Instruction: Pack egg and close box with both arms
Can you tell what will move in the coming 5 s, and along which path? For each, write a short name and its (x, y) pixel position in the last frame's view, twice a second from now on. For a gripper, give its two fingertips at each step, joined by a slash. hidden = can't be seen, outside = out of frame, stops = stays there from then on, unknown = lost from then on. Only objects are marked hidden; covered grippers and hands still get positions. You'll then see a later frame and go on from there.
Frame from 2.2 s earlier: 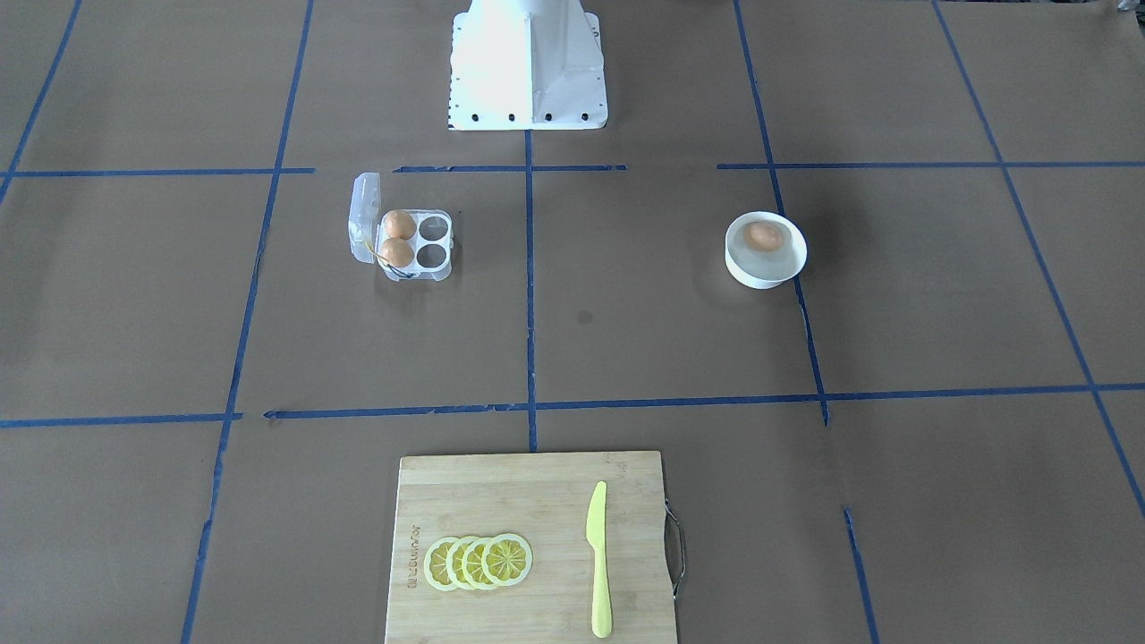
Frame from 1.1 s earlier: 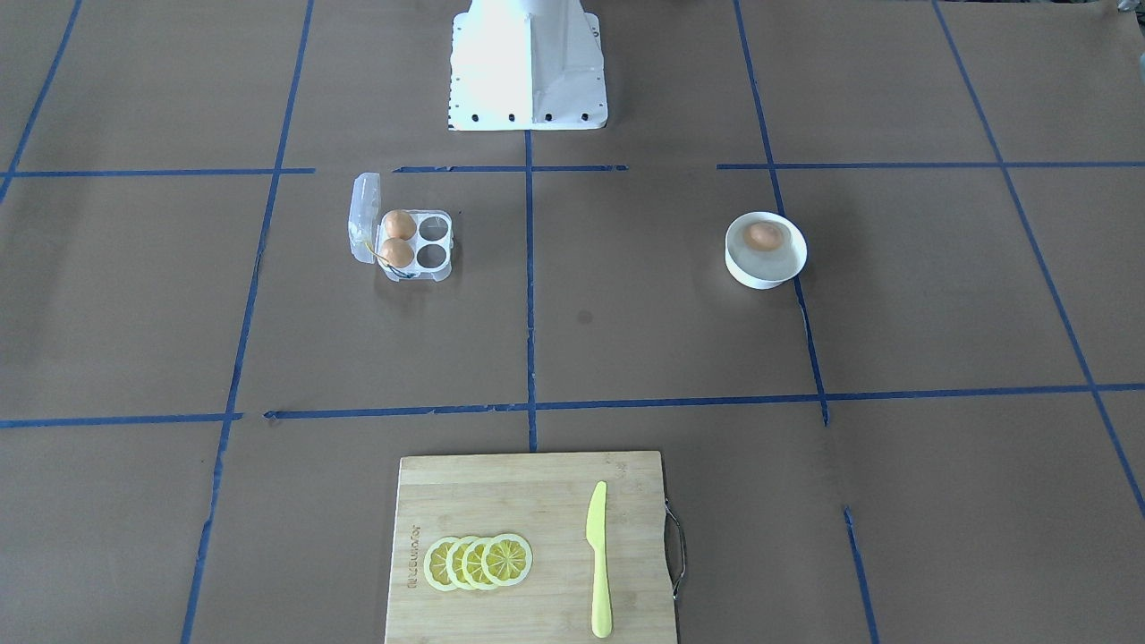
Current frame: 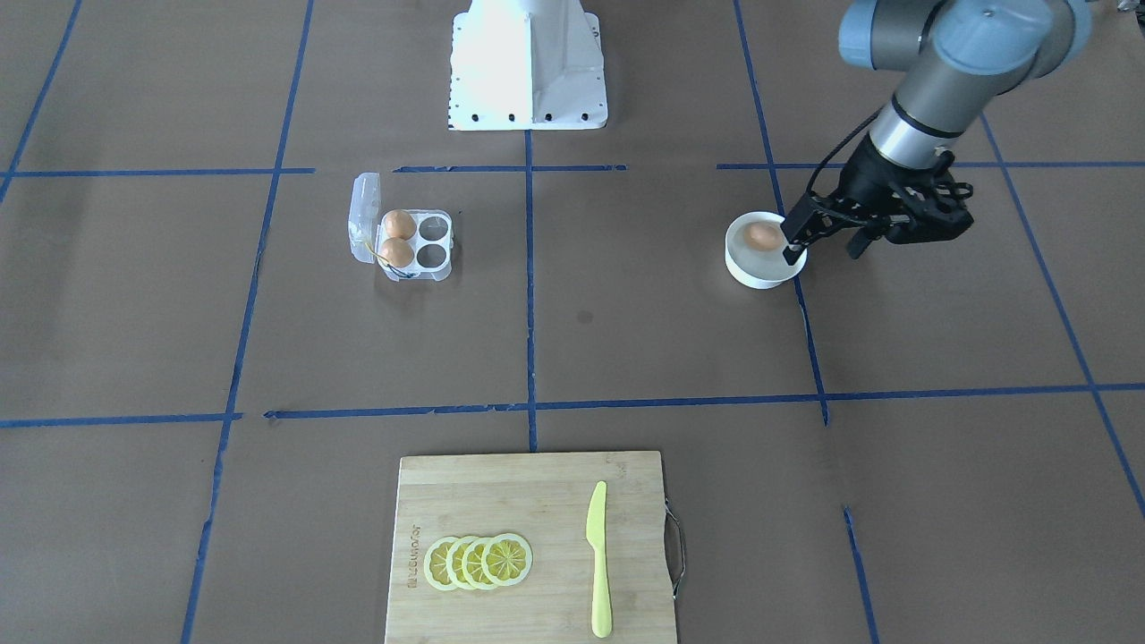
brown egg: (762, 236) (762, 236) (762, 236) (762, 236) (762, 236) (762, 236) (766, 233) (767, 228) (766, 222) (766, 216) (722, 211)
robot's left gripper: (854, 257)/(795, 262) (803, 247)/(749, 255) (799, 246)/(747, 250) (798, 248)/(745, 246) (794, 254)/(743, 250) (788, 249)/(738, 245) (792, 243)/(742, 239) (789, 240)/(741, 235) (782, 235)/(744, 232) (782, 225)/(743, 223) (766, 220)/(725, 220)

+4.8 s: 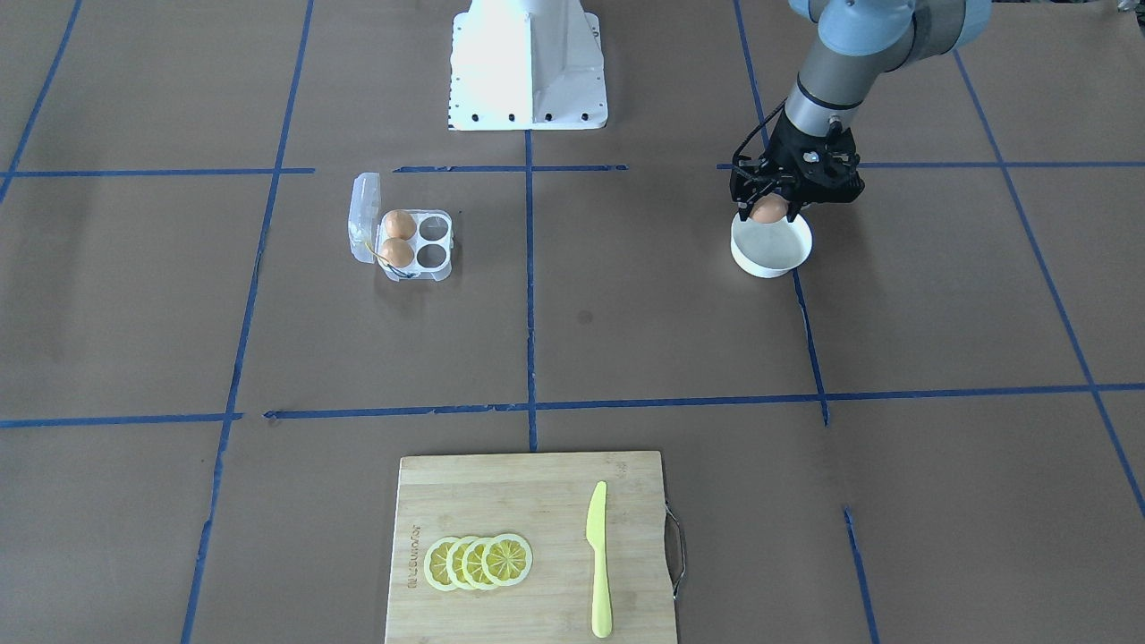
brown egg: (767, 209) (667, 213) (540, 199) (490, 207) (456, 219) (426, 232) (427, 241) (427, 250) stops
robot's left gripper: (784, 219)/(743, 218) (690, 223)/(650, 223) (550, 208)/(517, 203) (457, 218)/(423, 213) (435, 236)/(401, 229) (438, 241)/(403, 234) (441, 243)/(402, 233) (460, 251)/(407, 238) (503, 247)/(444, 236) (631, 244)/(566, 236) (793, 284)/(720, 274)
robot's right gripper: outside outside outside outside outside outside outside outside outside (21, 216)/outside (167, 213)/(146, 216)

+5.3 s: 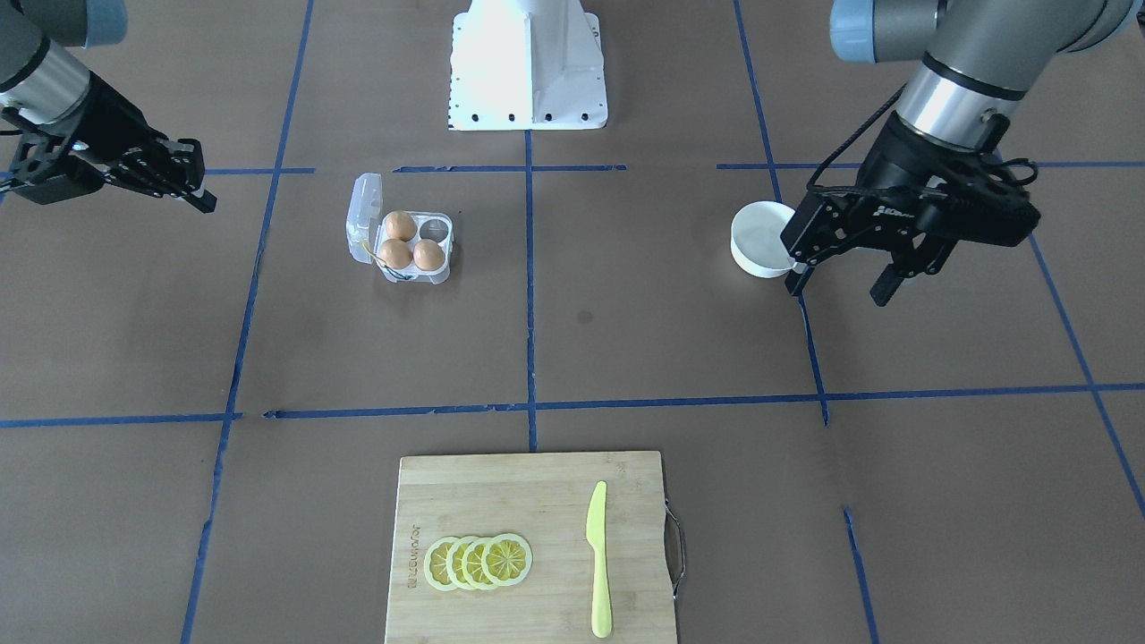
robot's left gripper: (874, 301)/(795, 291) (961, 308)/(875, 299) (1028, 310)/(934, 303) (1037, 310)/(943, 303) (1059, 310)/(966, 300) (1089, 308)/(997, 297) outside/(1056, 293) outside outside outside outside
robot's right gripper: (214, 205)/(214, 205) (303, 207)/(303, 207) (392, 213)/(392, 213) (481, 211)/(481, 211) (542, 194)/(498, 210) (487, 254)/(417, 262) (297, 314)/(212, 326) (2, 304)/outside outside outside outside

